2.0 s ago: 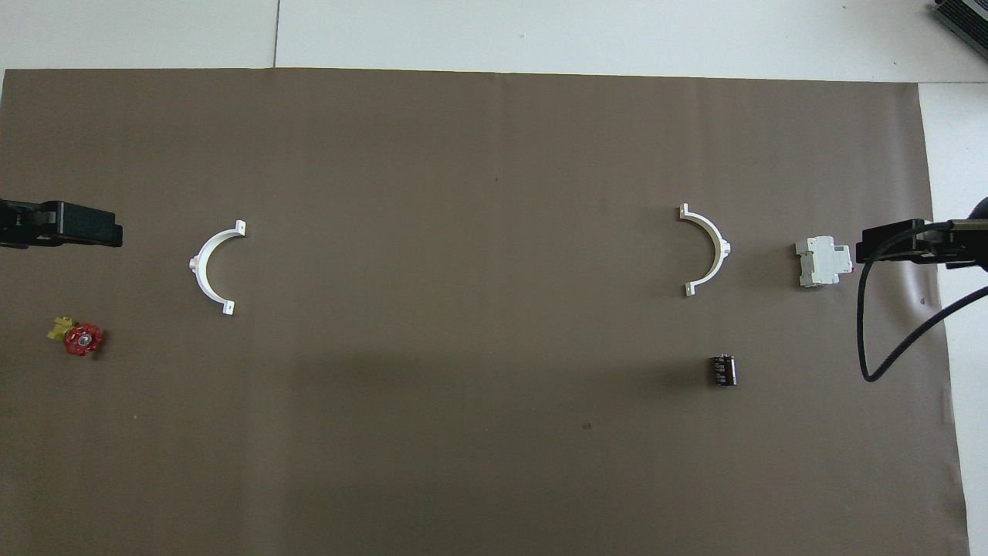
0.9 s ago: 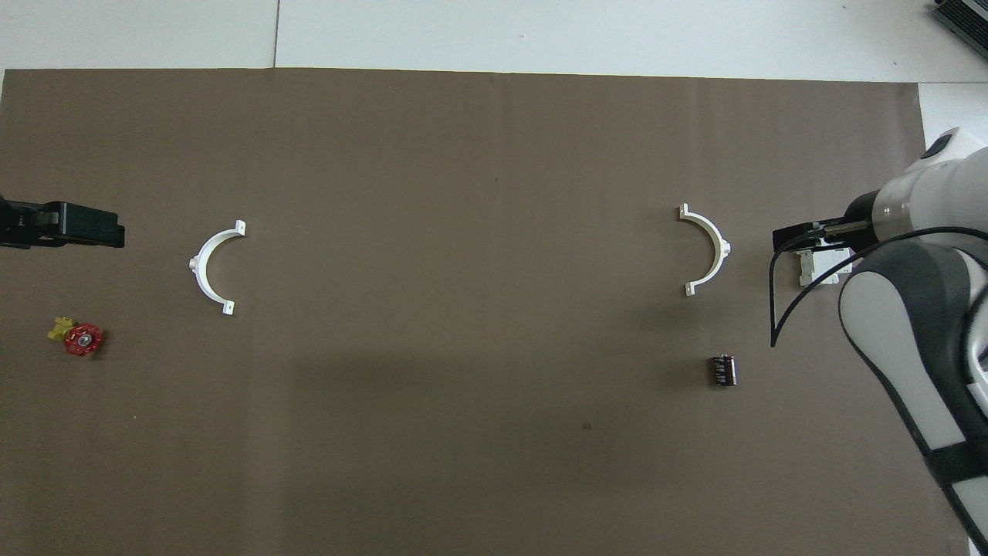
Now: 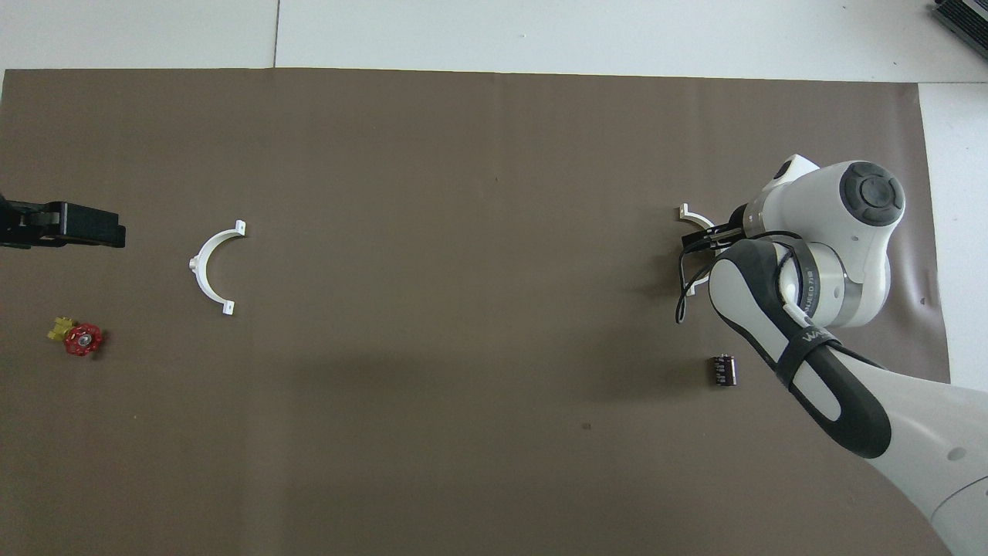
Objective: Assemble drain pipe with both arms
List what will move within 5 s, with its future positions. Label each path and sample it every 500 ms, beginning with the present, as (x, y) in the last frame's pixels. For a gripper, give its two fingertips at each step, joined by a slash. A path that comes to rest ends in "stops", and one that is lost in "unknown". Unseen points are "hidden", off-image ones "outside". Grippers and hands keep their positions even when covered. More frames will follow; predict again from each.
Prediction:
white half-ring pipe clamp: (706, 250) (706, 250) (693, 240) (658, 236) (564, 253) (506, 277) stops
robot's left gripper: (113, 234)/(24, 236) (114, 234)/(25, 236) (115, 234)/(25, 236) (115, 234)/(25, 236) (115, 234)/(25, 236) (115, 234)/(26, 236) (117, 235)/(27, 236) (117, 235)/(27, 236) (121, 233)/(32, 234) (169, 232)/(94, 234) (197, 228)/(130, 231)
robot's right gripper: (737, 233)/(689, 244) (729, 236)/(703, 243) (721, 236)/(711, 239) (680, 221)/(668, 223) (581, 244)/(569, 245) (530, 271)/(519, 273) (531, 270)/(520, 272) (532, 270)/(517, 273) (554, 252)/(500, 260) (655, 208)/(593, 204) (780, 199)/(711, 189)

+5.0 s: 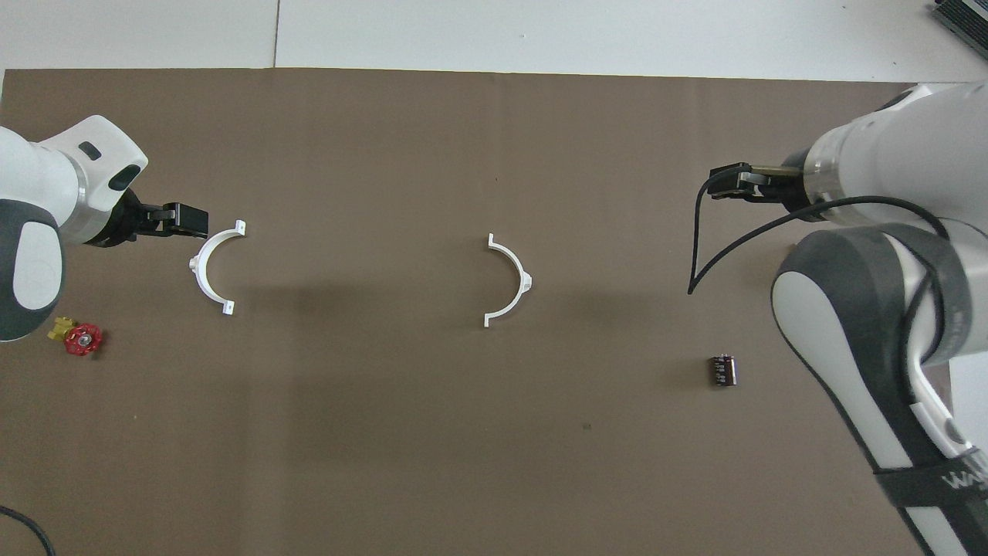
robot's left gripper: (198, 228)/(131, 231) (210, 230)/(149, 233) (210, 243)/(151, 244) (194, 258)/(137, 262) (209, 257)/(154, 266) (217, 261)/(163, 271) (217, 262)/(164, 271) (218, 258)/(167, 267) (222, 255)/(173, 263) (215, 254)/(189, 258) (210, 255)/(194, 257)
robot's right gripper: (783, 199)/(714, 189) (930, 247)/(849, 235) (966, 270)/(880, 256) stops

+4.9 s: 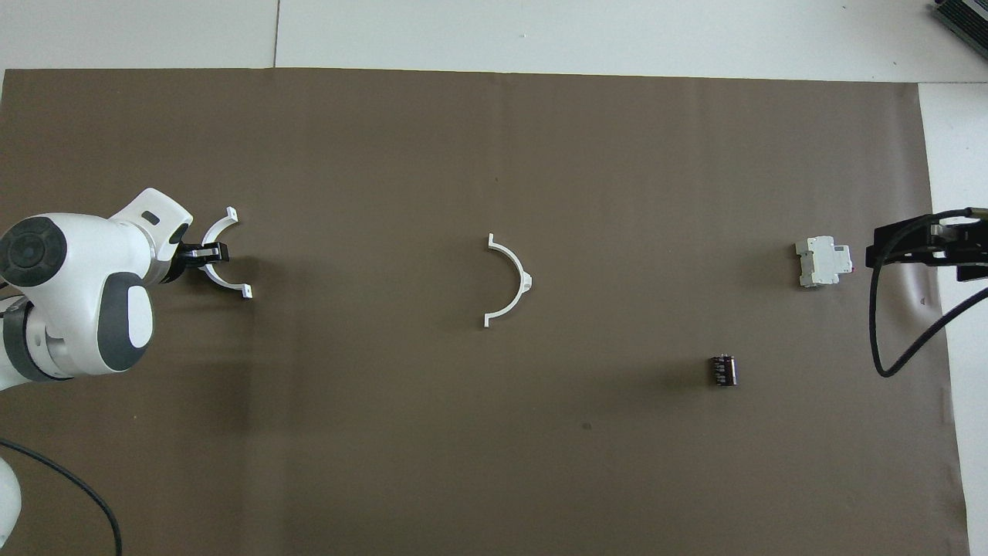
white half-ring pipe clamp: (222, 253) (254, 252) (301, 261) (348, 258) (401, 259) (426, 271) (454, 284) (468, 283) stops
robot's left gripper: (210, 255)/(194, 257) (239, 255)/(223, 258) (288, 261)/(272, 262) (337, 256)/(321, 256) (388, 255)/(372, 255) (413, 267)/(398, 266) (441, 283)/(426, 282) (454, 279)/(439, 279) stops

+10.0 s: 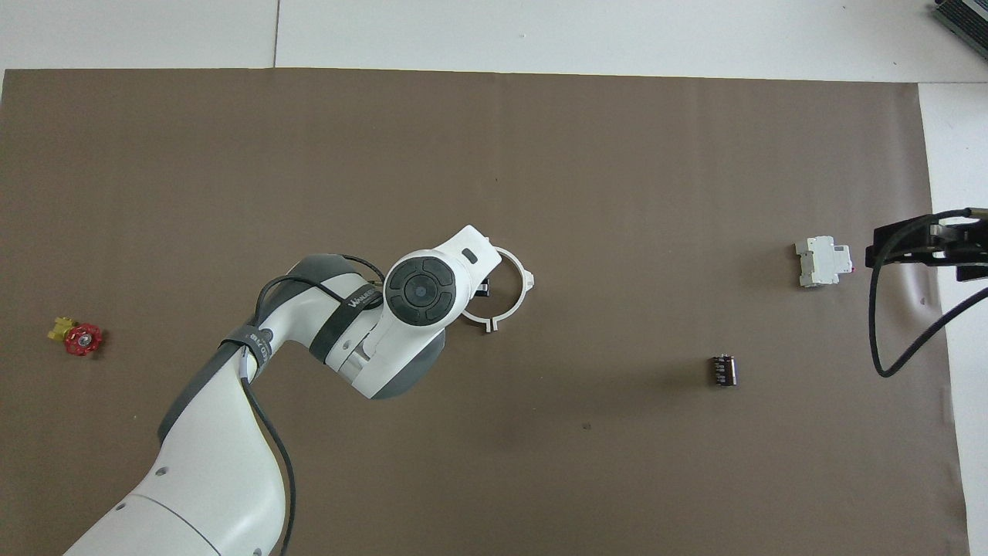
robot's left gripper: (454, 282)/(440, 282) (466, 283)/(431, 282) (473, 284)/(421, 283) (460, 277)/(404, 277) (413, 263)/(350, 267) (341, 241)/(270, 239) (298, 236)/(227, 222) (270, 238)/(203, 213) (191, 227)/(126, 196) (144, 225)/(76, 201) (148, 225)/(81, 201)

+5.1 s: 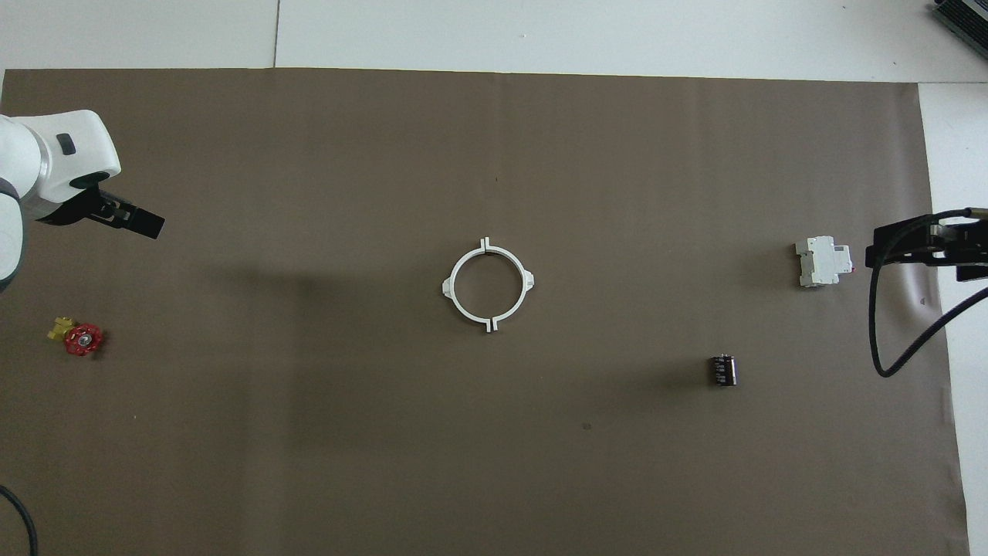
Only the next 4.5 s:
robot's left gripper: (150, 225)/(82, 200) (151, 224)/(84, 200) (122, 218)/(50, 195) (49, 205)/outside (47, 198)/outside (69, 200)/outside (78, 203)/outside (81, 204)/outside (88, 204)/outside (89, 204)/(0, 209)

